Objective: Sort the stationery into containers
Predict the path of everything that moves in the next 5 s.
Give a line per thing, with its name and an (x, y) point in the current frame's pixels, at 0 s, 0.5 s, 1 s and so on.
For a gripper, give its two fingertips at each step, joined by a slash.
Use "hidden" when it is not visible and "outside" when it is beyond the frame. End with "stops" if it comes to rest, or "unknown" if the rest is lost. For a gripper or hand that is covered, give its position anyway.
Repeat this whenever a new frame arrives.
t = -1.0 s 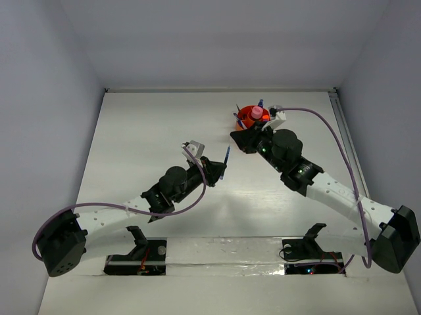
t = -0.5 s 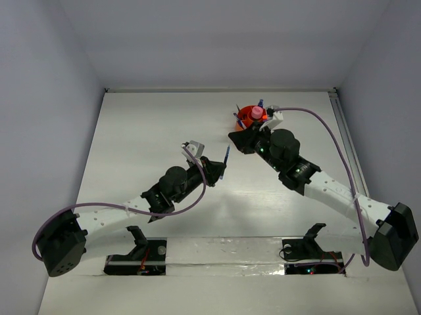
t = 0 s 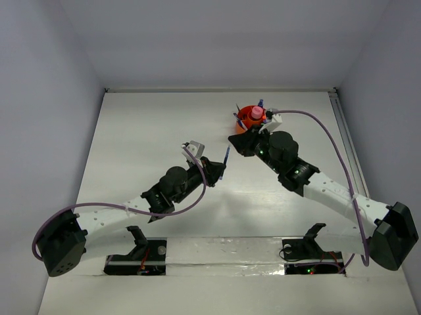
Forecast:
blue pen: (225, 163) (225, 163) (226, 163) (226, 165) (222, 166) (221, 191) (223, 188) (229, 166) (244, 130) (247, 118) (246, 116)
left gripper: (225, 164)/(226, 167) (225, 164)/(226, 167) (227, 165)/(228, 167) (226, 167)/(228, 170) (221, 170)/(222, 173) (216, 149)/(218, 151) (216, 160)/(218, 163) (222, 184)/(222, 187) stops
right gripper: (229, 136)/(228, 139) (228, 139)/(228, 142) (230, 142)/(230, 146) (230, 145)/(230, 148) (226, 151)/(226, 154) (222, 173)/(222, 177) (223, 169)/(223, 173) (231, 148)/(231, 151) (247, 113)/(246, 117) (248, 102)/(247, 106) (247, 101)/(245, 104)

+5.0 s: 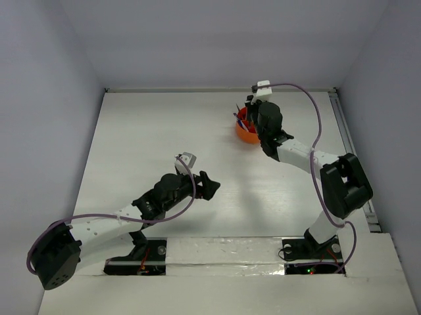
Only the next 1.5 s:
blue pen: (246, 116) (244, 118) (241, 120) (239, 122)
left gripper: (220, 183)/(220, 186) (218, 176)/(219, 179) (216, 169)/(217, 172) (214, 164)/(216, 167)
right gripper: (247, 101)/(245, 104) (261, 103)/(259, 106) (274, 105)/(272, 109) (285, 107)/(283, 110)

